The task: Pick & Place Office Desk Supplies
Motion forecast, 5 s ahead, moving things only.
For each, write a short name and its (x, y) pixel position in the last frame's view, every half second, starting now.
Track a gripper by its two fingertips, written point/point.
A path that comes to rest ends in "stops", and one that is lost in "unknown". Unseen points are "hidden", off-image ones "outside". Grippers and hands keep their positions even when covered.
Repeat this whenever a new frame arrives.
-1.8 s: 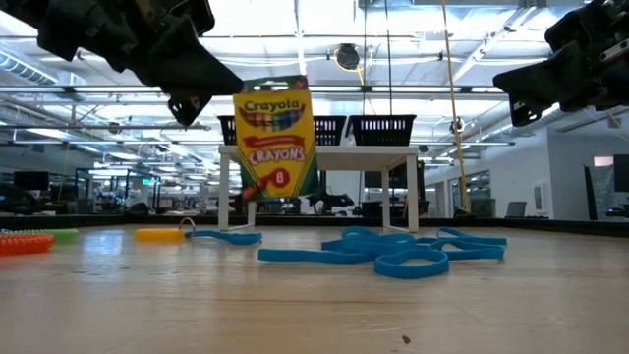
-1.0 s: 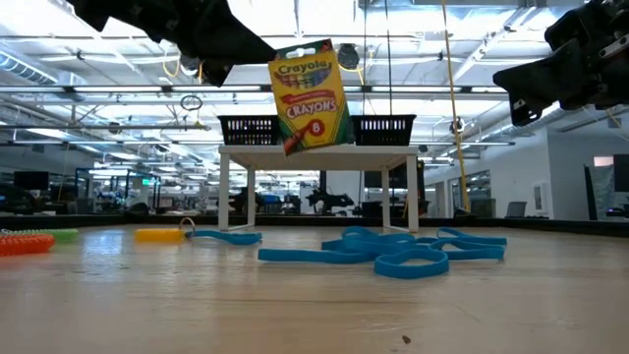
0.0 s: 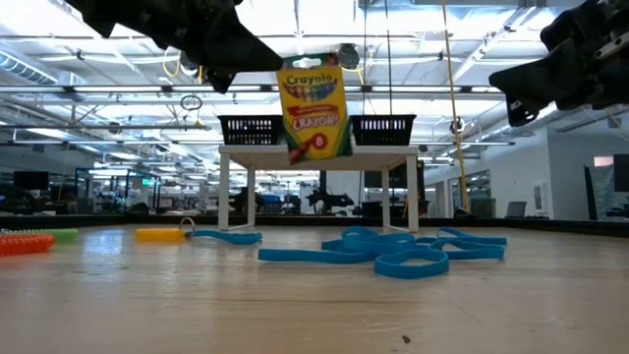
yellow Crayola crayon box: (314, 108) (315, 107) (316, 105) (322, 108) (323, 117) (327, 116) (331, 114) (334, 112) (343, 106) (367, 96) (391, 85)
robot's left gripper: (282, 64)/(282, 64) (283, 62)/(283, 62) (283, 63)/(283, 63) (291, 66)/(291, 66) (291, 73)/(291, 73) (299, 73)/(299, 73) (301, 77)/(301, 77) (301, 71)/(301, 71) (303, 67)/(303, 66) (303, 68)/(303, 56) (253, 49)/(253, 29)
robot's right gripper: (490, 87)/(490, 87) (485, 89)/(485, 89) (485, 90)/(485, 90) (474, 70)/(471, 73) (458, 69)/(450, 82) (428, 80)/(421, 94) (376, 84)/(371, 100) (352, 93)/(350, 105) (352, 96)/(352, 98) (354, 96)/(353, 97) (392, 77)/(391, 79)

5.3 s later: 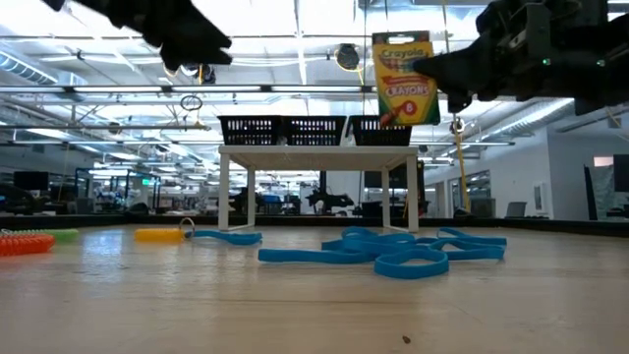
yellow Crayola crayon box: (406, 79) (413, 77) (421, 75) (427, 71) (428, 56) (433, 43) (440, 32) (444, 27) (444, 19) (406, 13) (385, 53)
robot's left gripper: (231, 62)/(231, 47) (206, 76)/(203, 61) (181, 87)/(175, 70) (173, 85)/(166, 69) (169, 76)/(159, 57) stops
robot's right gripper: (415, 67)/(414, 68) (432, 67)/(431, 68) (433, 65)/(431, 67) (434, 54)/(432, 56) (434, 47)/(433, 49) (445, 28)/(443, 30) (449, 23)/(447, 26) (454, 19)/(452, 21) (454, 16)/(452, 18) outside/(416, 2) (390, 51)/(390, 52)

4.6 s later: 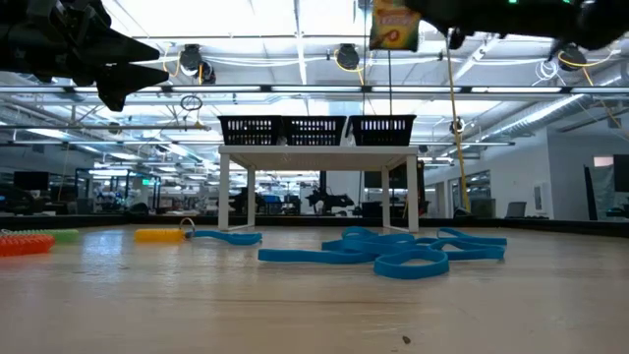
yellow Crayola crayon box: (396, 12) (382, 64) (376, 92) (382, 99) (387, 101) (387, 106) (386, 110) (386, 108) (385, 106) hidden hidden
robot's right gripper: (405, 7)/(405, 9) (388, 57)/(388, 58) (382, 81)/(382, 82) (392, 82)/(391, 84) (392, 85)/(392, 87) (391, 87)/(392, 92) (388, 75)/(391, 82) (385, 64)/(387, 71) (378, 57)/(379, 63) (375, 58)/(380, 60) (374, 23)/(375, 31)

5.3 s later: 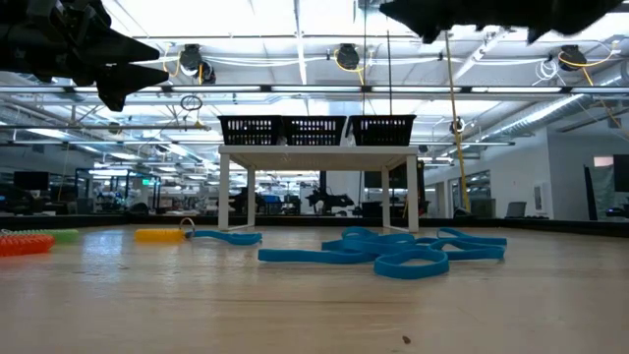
blue rubber band: (472, 238) (472, 238) (472, 238) (472, 238) (472, 238) (469, 235) (457, 214) (418, 140) (401, 103) (383, 86) (364, 69)
robot's left gripper: (169, 76)/(159, 55) (169, 76)/(159, 55) (169, 76)/(159, 55) (169, 76)/(159, 55) (169, 76)/(159, 55) (169, 76)/(159, 55) (169, 76)/(159, 55) (170, 57)/(160, 34) (170, 37)/(160, 10) (205, 52)/(196, 24) (272, 64)/(271, 41)
robot's right gripper: outside/(384, 10) (424, 89)/(422, 99) (454, 169)/(451, 174) (457, 207)/(454, 207) (452, 225)/(449, 222) (449, 225)/(448, 224) (432, 195)/(432, 195) (404, 116)/(404, 116) (388, 85)/(388, 85) (385, 65)/(385, 65) (351, 65)/(351, 65)

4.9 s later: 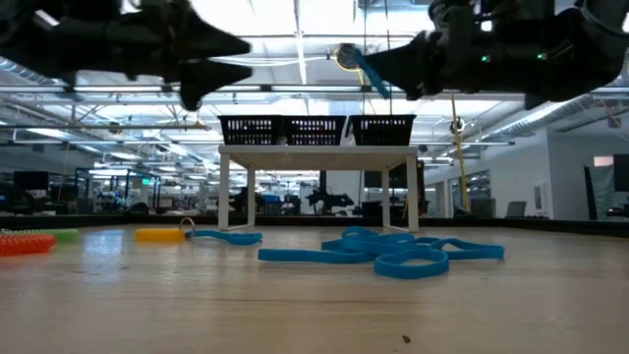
blue rubber band: (370, 73) (349, 57) (354, 50) (350, 55) (342, 57) (332, 60) (318, 64) (301, 77) (314, 103) (313, 109) (307, 114)
robot's left gripper: (256, 69)/(254, 45) (323, 47)/(327, 23) (350, 41)/(356, 17) (350, 38)/(354, 26) (352, 35)/(352, 34) (336, 35)/(336, 34) (323, 49)/(323, 48) (309, 63)/(309, 62) (322, 95)/(323, 94) (322, 98)/(322, 98) (315, 103)/(324, 98)
robot's right gripper: (360, 68)/(360, 68) (347, 41)/(347, 41) (347, 37)/(347, 37) (347, 37)/(347, 37) (347, 43)/(347, 44) (383, 41)/(382, 51) (408, 54)/(406, 65) stops

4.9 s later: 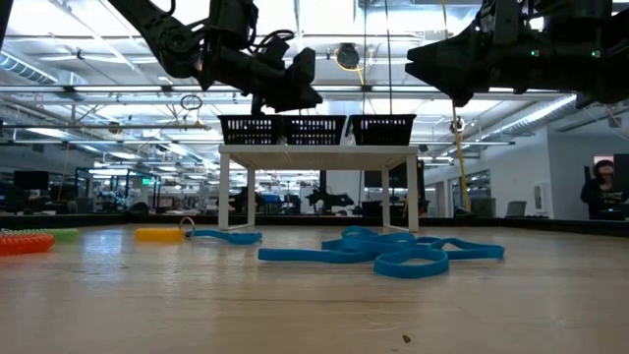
robot's left gripper: (316, 102)/(322, 98) (313, 104)/(326, 96) (320, 105)/(336, 91) (305, 94)/(322, 84) (311, 115)/(328, 105) (318, 79)/(332, 63) (286, 14)/outside (236, 10)/outside (235, 36)/(231, 7) stops
robot's right gripper: (407, 58)/(406, 68) (407, 58)/(406, 68) (407, 58)/(406, 69) (407, 58)/(406, 68) (407, 58)/(406, 68) (407, 63)/(406, 74) (417, 53)/(410, 66) (442, 28)/(429, 44) (457, 36)/(441, 51) (453, 87)/(432, 93) (465, 180)/(444, 175)

